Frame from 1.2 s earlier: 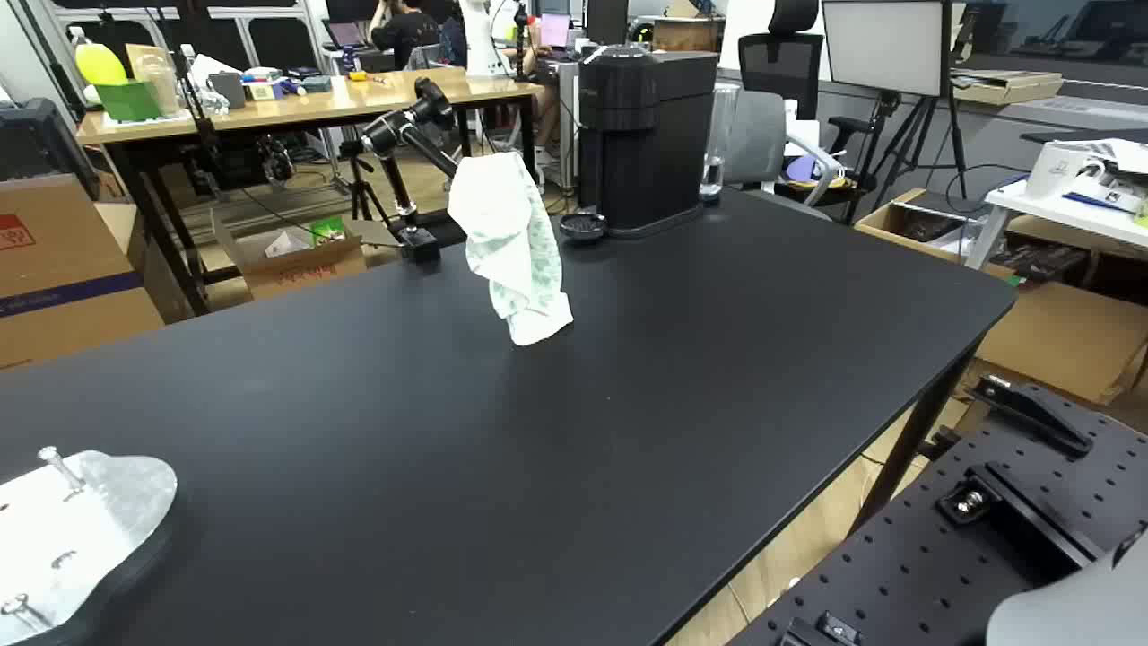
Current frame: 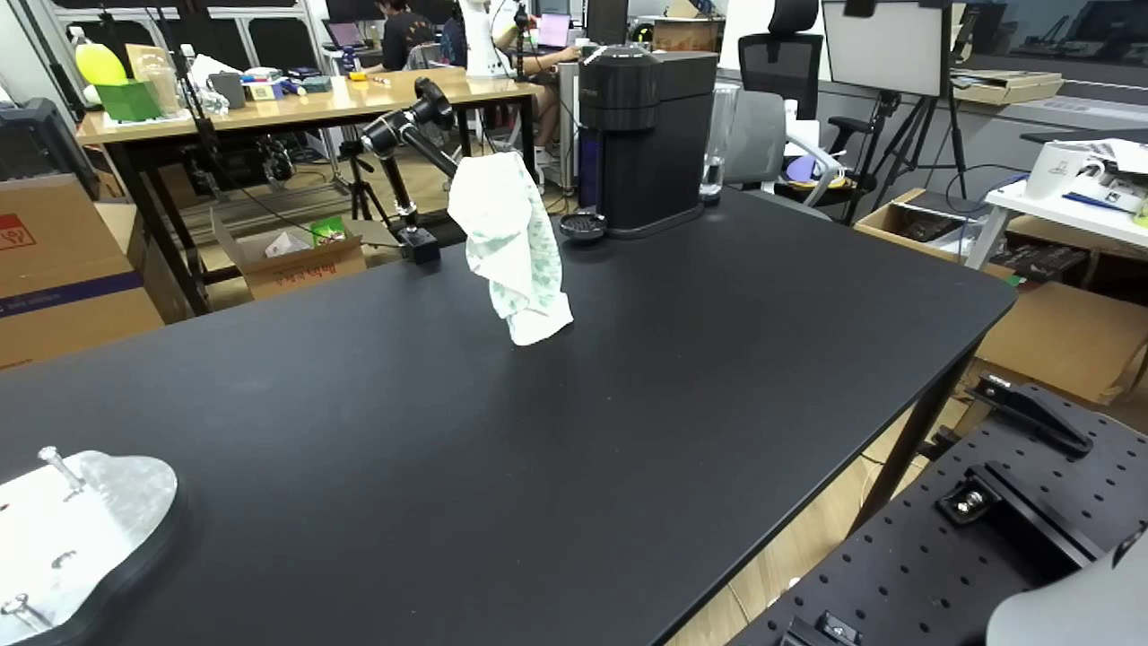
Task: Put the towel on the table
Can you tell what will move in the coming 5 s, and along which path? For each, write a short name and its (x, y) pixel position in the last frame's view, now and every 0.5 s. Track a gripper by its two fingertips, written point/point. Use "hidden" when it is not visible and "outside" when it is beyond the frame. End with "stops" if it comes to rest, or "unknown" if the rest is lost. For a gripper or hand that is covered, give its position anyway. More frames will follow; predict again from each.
white towel with green pattern: (511, 246) (511, 246) (511, 246) (511, 246) (511, 247) (513, 247) (547, 237) (636, 229) (658, 255) (636, 287) (603, 318)
gripper: (924, 4)/(857, 15) (733, 130)/(675, 146) (608, 152)/(565, 184) (555, 143)/(520, 184) (536, 181)/(520, 203) (520, 203)/(519, 204) (565, 189)/(564, 190) (664, 159)/(663, 160) (683, 201)/(682, 202) (649, 235)/(647, 237) (663, 247)/(637, 265)

